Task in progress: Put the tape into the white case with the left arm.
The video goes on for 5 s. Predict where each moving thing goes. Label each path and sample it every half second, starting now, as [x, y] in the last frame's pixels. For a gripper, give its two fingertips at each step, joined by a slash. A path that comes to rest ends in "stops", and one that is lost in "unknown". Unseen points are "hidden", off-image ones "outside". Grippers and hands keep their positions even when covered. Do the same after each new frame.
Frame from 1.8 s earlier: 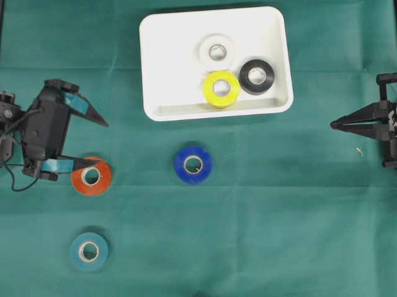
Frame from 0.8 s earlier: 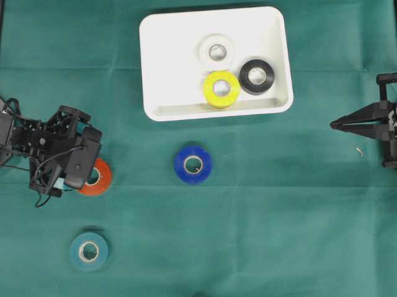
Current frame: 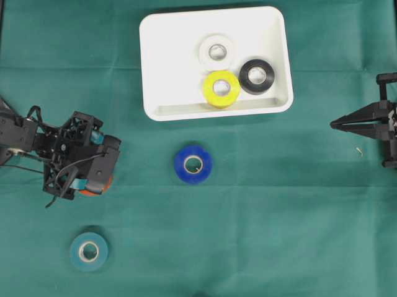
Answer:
red tape roll: [92, 176] [93, 179] [94, 181] [111, 158] [131, 129] [149, 94] [166, 59] [173, 45] stops
robot's left gripper: [105, 154]/[95, 179] [103, 162]/[100, 172] [103, 164]/[99, 174] [107, 157]/[103, 168] [135, 112]/[134, 122] [162, 66]/[163, 76] [173, 33]/[175, 43] [174, 27]/[176, 36] [174, 24]/[177, 39] [167, 17]/[174, 53] [150, 33]/[154, 71]

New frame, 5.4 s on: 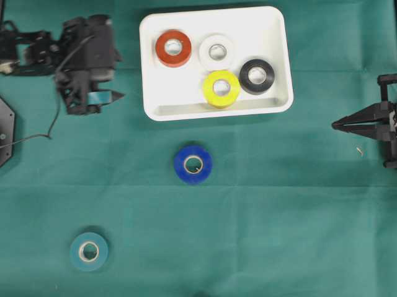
robot's left gripper: [121, 58]/[123, 98] [93, 88]/[89, 129] [81, 98]/[74, 140] [80, 120]/[69, 162] [66, 170]/[49, 202] [58, 180]/[38, 210] [79, 198]/[59, 226] [102, 220]/[81, 247] [108, 228]/[87, 253] [111, 231]/[92, 254] [105, 239]/[98, 247]

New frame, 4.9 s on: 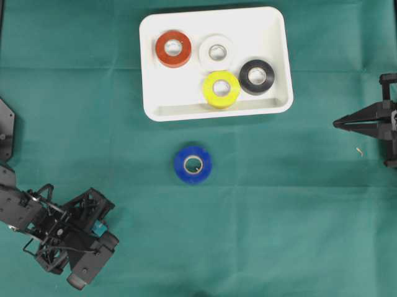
teal tape roll: hidden [92, 256] [102, 233] [133, 175] [156, 130] [167, 110] [179, 90] [180, 85] [180, 83] stops
robot's left gripper: [105, 239]/[98, 247] [107, 245]/[100, 254] [114, 227]/[107, 237] [146, 159]/[141, 169] [173, 102]/[170, 112] [186, 69]/[185, 79] [187, 67]/[185, 79] [184, 55]/[179, 92] [161, 71]/[156, 109] [126, 98]/[120, 137] [96, 105]/[89, 145]

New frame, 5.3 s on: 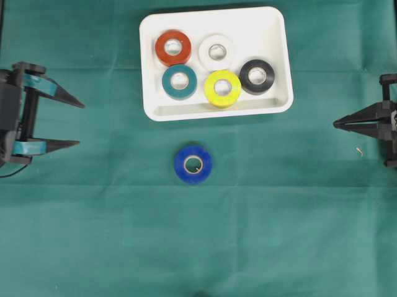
blue tape roll: [193, 165] [193, 165] [193, 165] [193, 165] [193, 165] [193, 165] [193, 165] [193, 165] [192, 164] [192, 164] [203, 142]
robot's left gripper: [83, 104]/[76, 144] [74, 103]/[68, 144] [85, 110]/[77, 150] [115, 132]/[102, 170] [154, 148]/[140, 184] [185, 167]/[171, 202] [196, 169]/[182, 203] [197, 163]/[185, 195] [193, 174]/[189, 184] [193, 176]/[189, 186] [204, 152]/[201, 163]

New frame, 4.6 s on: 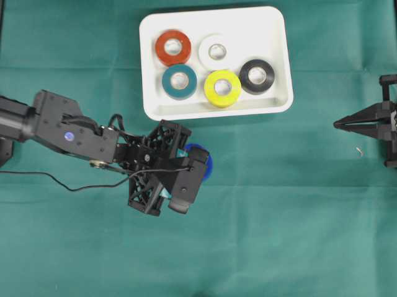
blue tape roll: [192, 164] [208, 132] [232, 78] [244, 49] [247, 46] hidden [248, 51] stops
robot's left gripper: [193, 175]/[189, 186] [210, 140]/[206, 151] [235, 84]/[232, 95] [250, 55]/[249, 66] [254, 43]/[250, 80] [242, 58]/[238, 94] [213, 99]/[209, 136] [176, 117]/[172, 154] [173, 118]/[169, 156] [145, 116]/[140, 154] [121, 112]/[116, 151]

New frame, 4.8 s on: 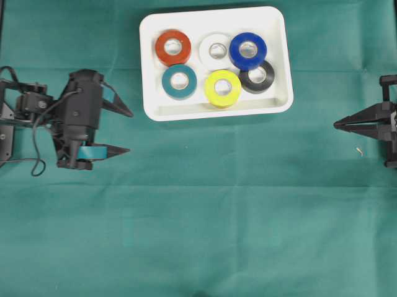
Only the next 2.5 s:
robot's left gripper: [131, 113]/[127, 152] [104, 110]/[99, 149] [81, 107]/[76, 147] [64, 105]/[59, 146] [60, 106]/[55, 146] [54, 104]/[49, 144]

